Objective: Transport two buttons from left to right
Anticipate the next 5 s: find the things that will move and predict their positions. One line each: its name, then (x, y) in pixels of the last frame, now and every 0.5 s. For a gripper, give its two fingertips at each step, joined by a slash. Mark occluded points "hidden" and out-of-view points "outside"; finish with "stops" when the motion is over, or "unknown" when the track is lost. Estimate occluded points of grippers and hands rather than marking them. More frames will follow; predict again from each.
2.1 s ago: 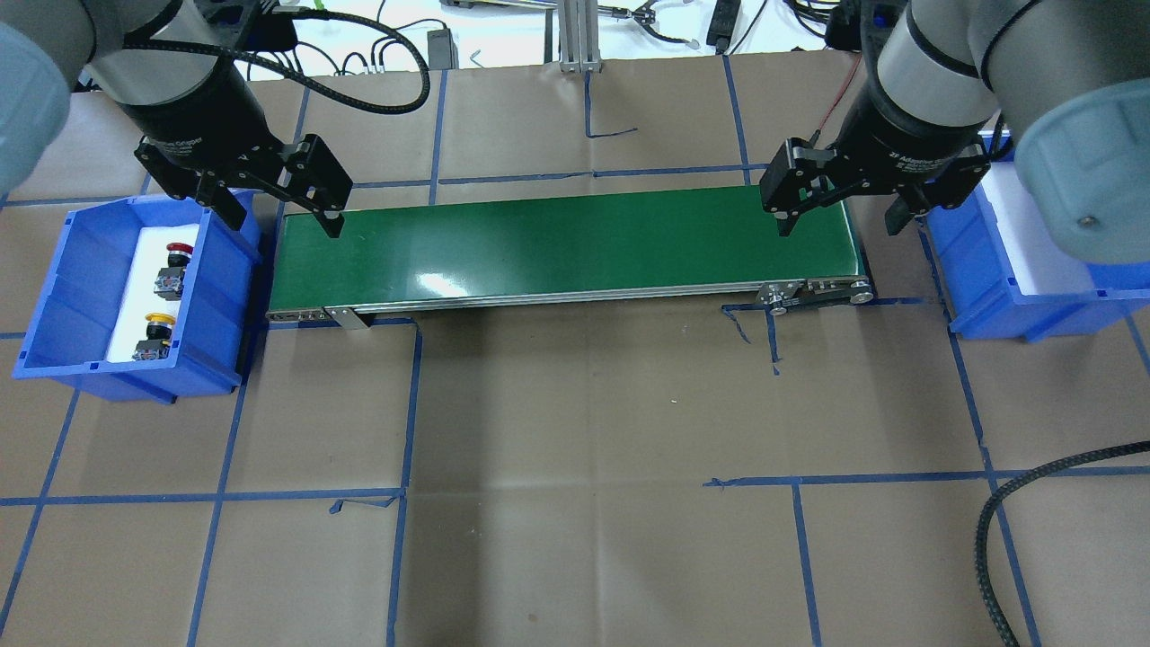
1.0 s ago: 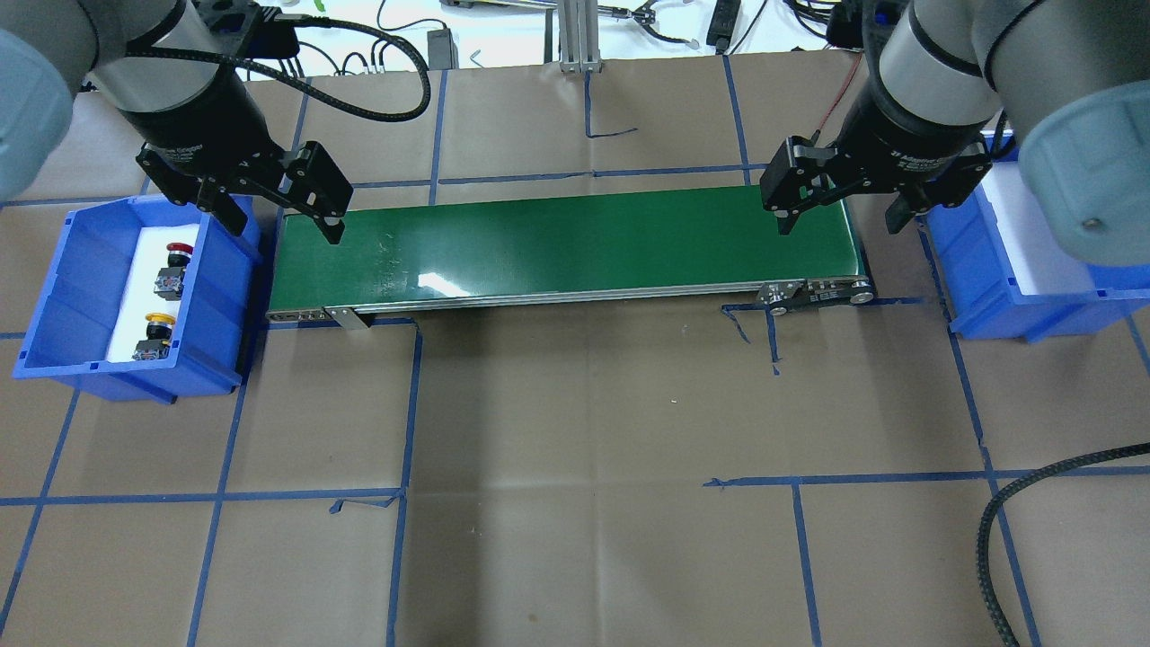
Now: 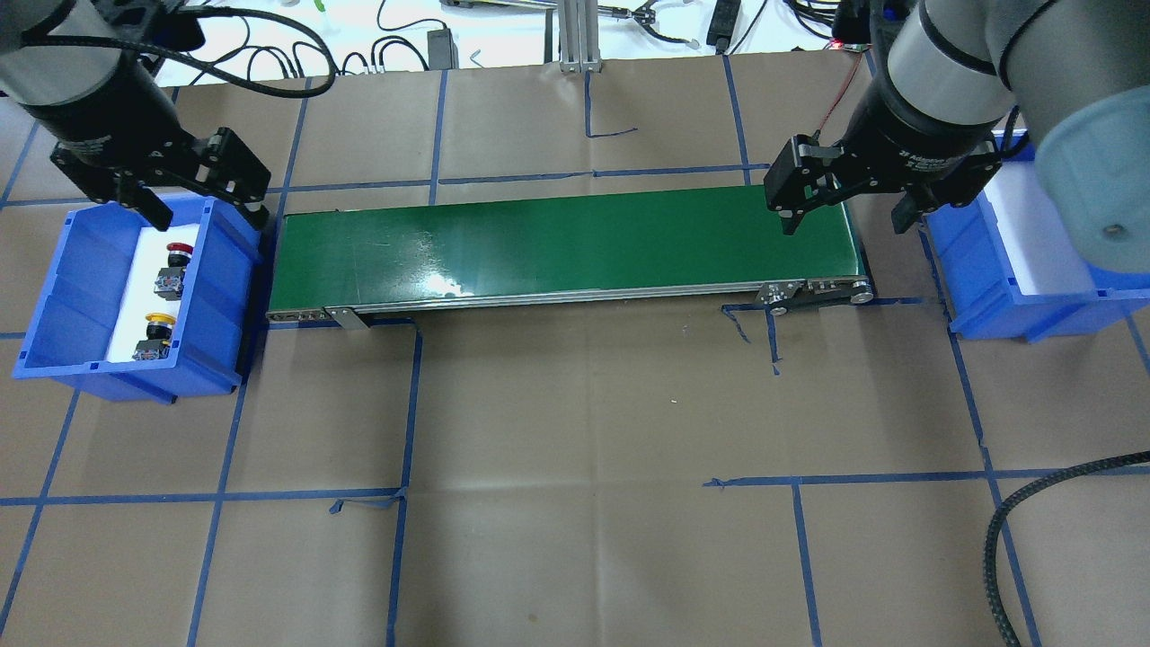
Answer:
yellow-capped push button: (155, 336) (155, 336) (155, 336) (155, 336) (155, 336) (155, 336) (155, 336) (154, 336) (149, 336) (126, 329) (68, 293)
robot's left gripper: (176, 224)/(264, 224) (38, 233)/(122, 230) outside/(48, 263) (12, 284)/(83, 282) (64, 305)/(131, 302) (108, 319)/(170, 317) (126, 331)/(185, 329) (129, 333)/(184, 331) (146, 332)/(168, 331) (113, 309)/(135, 309) (39, 268)/(64, 267)

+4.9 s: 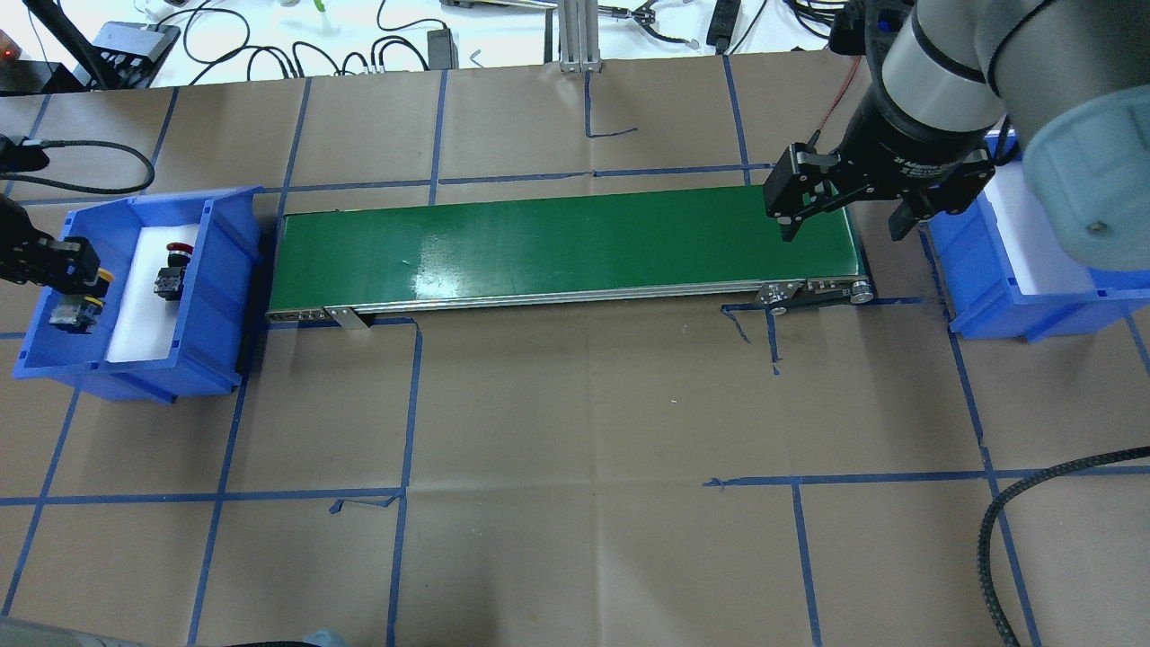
yellow-capped push button: (81, 302) (35, 272) (149, 222) (243, 217) (318, 232) (364, 244) (379, 241) (393, 242) (409, 241) (425, 240) (439, 238)
robot's left gripper: (59, 280)/(83, 278) (41, 244)/(67, 242) (172, 196)/(199, 193) (304, 200)/(329, 197) (350, 219)/(373, 217) (358, 234)/(381, 232) (344, 220)/(386, 215) (298, 186)/(368, 177) (260, 162)/(340, 154) (176, 159)/(252, 157) (57, 179)/(131, 179)

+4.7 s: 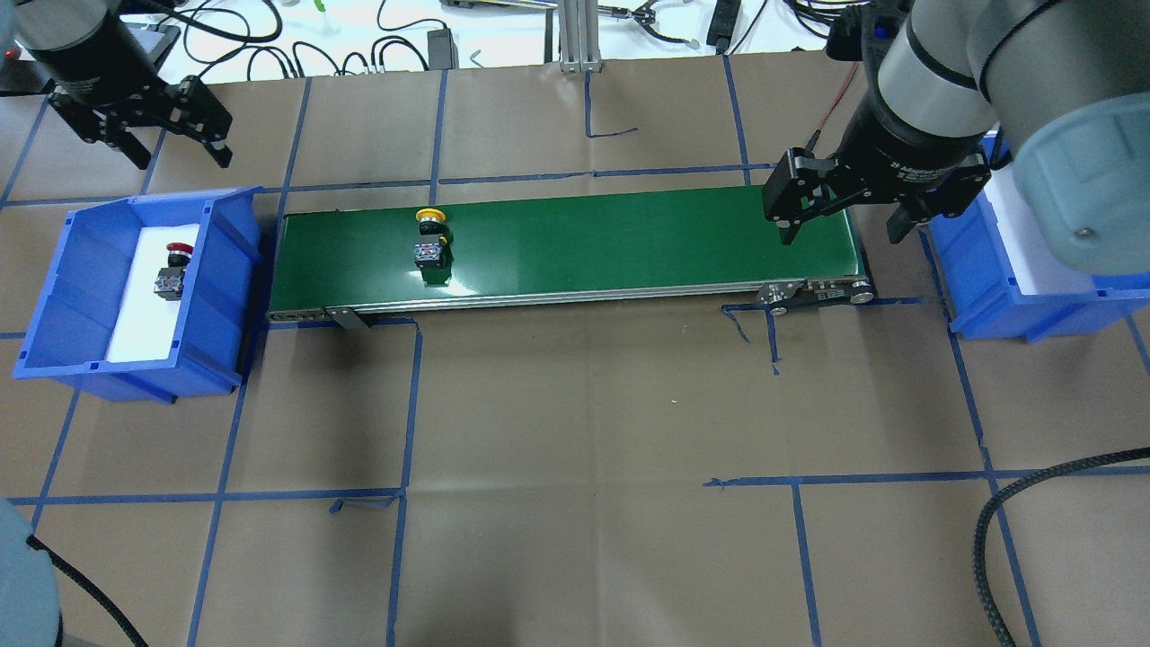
yellow-capped push button: (431, 239) (445, 238) (460, 237) (480, 236) (499, 234) (517, 233) (533, 232) (547, 231) (563, 229) (582, 228) (597, 228)
red-capped push button: (174, 270) (174, 270) (174, 270) (174, 270) (174, 270) (174, 270) (174, 270) (174, 270) (154, 261) (111, 246) (90, 232)
robot's left gripper: (117, 167)/(191, 166) (34, 190)/(106, 190) (53, 216)/(119, 215) (88, 231)/(150, 230) (122, 242)/(181, 242) (145, 242)/(202, 243) (155, 252)/(210, 253) (165, 256)/(198, 257) (160, 248)/(181, 248) (103, 229)/(127, 230) (81, 213)/(107, 213)

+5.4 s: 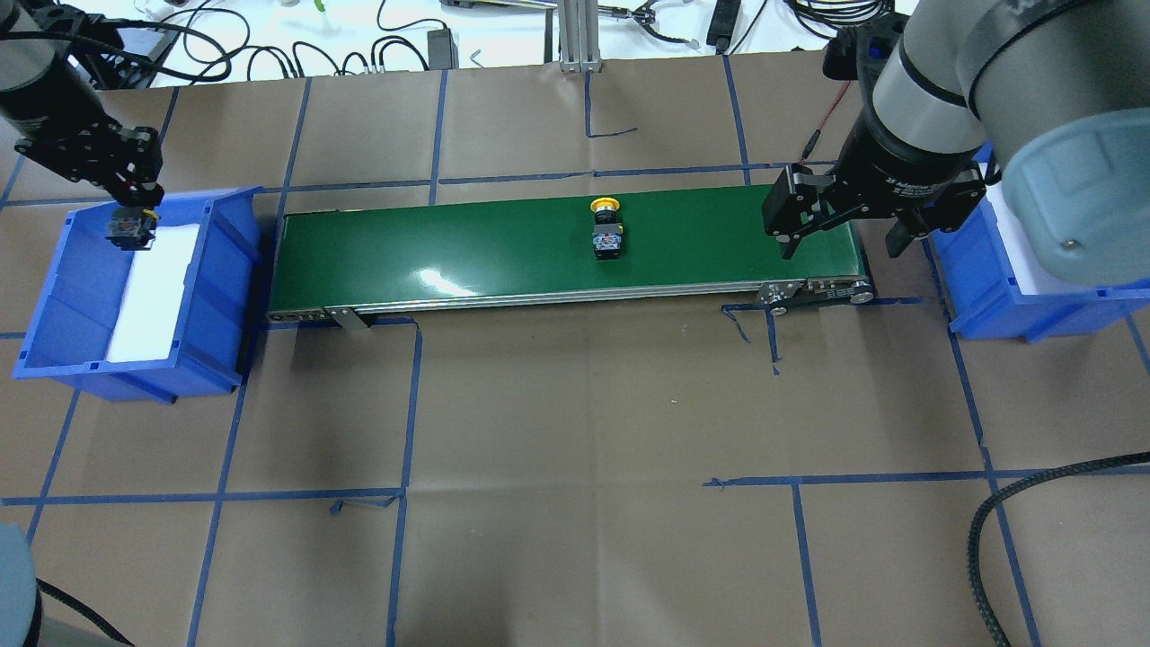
yellow-capped push button: (607, 226) (628, 225) (641, 225) (658, 224) (676, 223) (695, 221) (712, 220) (729, 220) (747, 219) (762, 219) (774, 218)
red-capped push button: (133, 217) (255, 205) (300, 217) (327, 227) (351, 235) (374, 243) (392, 244) (409, 243) (426, 242) (440, 241) (452, 240)
robot's left gripper: (163, 192)/(189, 192) (241, 189)/(267, 187) (302, 207)/(326, 204) (332, 226)/(355, 224) (342, 229)/(368, 227) (304, 199)/(372, 195) (280, 195)/(359, 194) (268, 212)/(356, 222) (233, 240)/(323, 242) (230, 232)/(321, 221) (236, 234)/(326, 220)
robot's right gripper: (790, 249)/(887, 248) (788, 250)/(885, 249) (788, 253)/(884, 252) (784, 260)/(878, 259) (770, 239)/(856, 239) (761, 222)/(842, 221) (758, 214)/(837, 213) (755, 217)/(830, 217) (755, 216)/(822, 218) (748, 211)/(815, 214) (748, 228)/(808, 231)

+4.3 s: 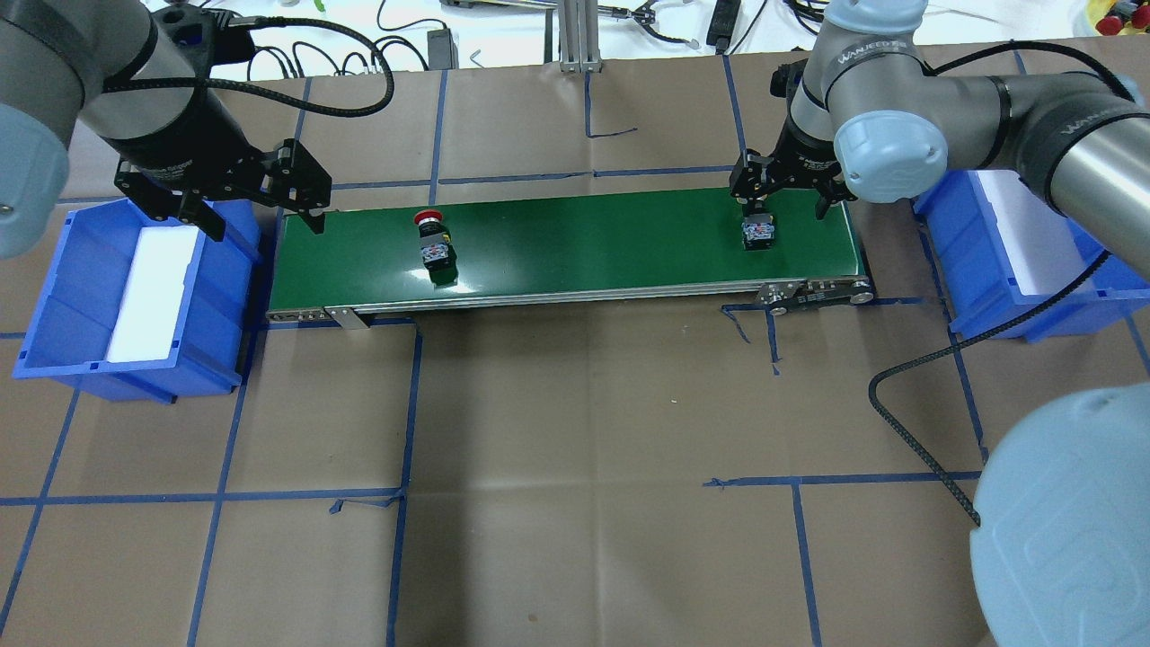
yellow-capped push button: (756, 219) (769, 219) (782, 218) (843, 177) (958, 124) (1095, 151) (1066, 226) (1042, 253) (1031, 265) stops
red-capped push button: (435, 241) (447, 240) (459, 239) (480, 237) (491, 237) (506, 235) (525, 234) (538, 234) (554, 233) (572, 232) (587, 231)
robot's right gripper: (752, 209)/(819, 211) (745, 221)/(808, 224) (766, 238)/(808, 237) (831, 195)/(863, 193) (1019, 144)/(1056, 140) (1101, 199)/(1133, 193) (1057, 255)/(1086, 250) (1032, 286)/(1059, 281) (1021, 282)/(1067, 274) (1047, 214)/(1111, 203) (1071, 184)/outside

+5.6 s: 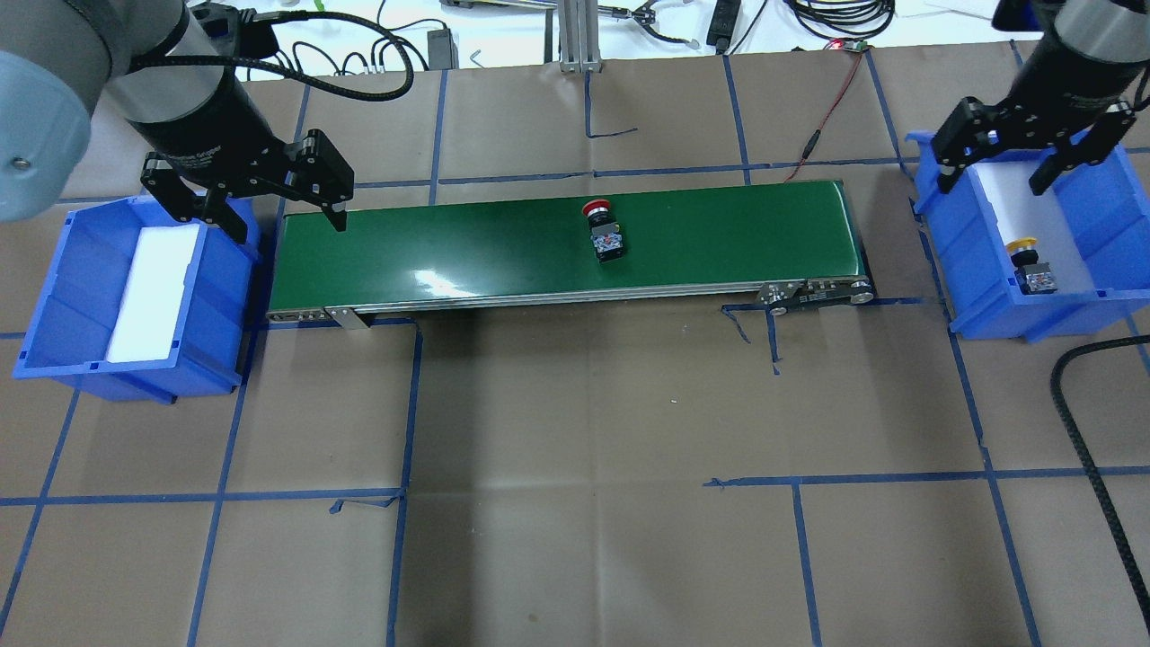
red-capped push button: (604, 230) (617, 228) (632, 227) (647, 226) (663, 225) (677, 225) (690, 223) (705, 222) (721, 222) (737, 221) (753, 221)
robot's right gripper: (943, 184)/(1031, 185) (825, 196)/(911, 203) (791, 203)/(873, 211) (784, 201)/(866, 208) (769, 189)/(850, 195) (747, 182)/(822, 186) (724, 188)/(794, 195) (715, 193)/(783, 200) (699, 197)/(763, 205) (701, 212)/(764, 218) (726, 219)/(787, 220)

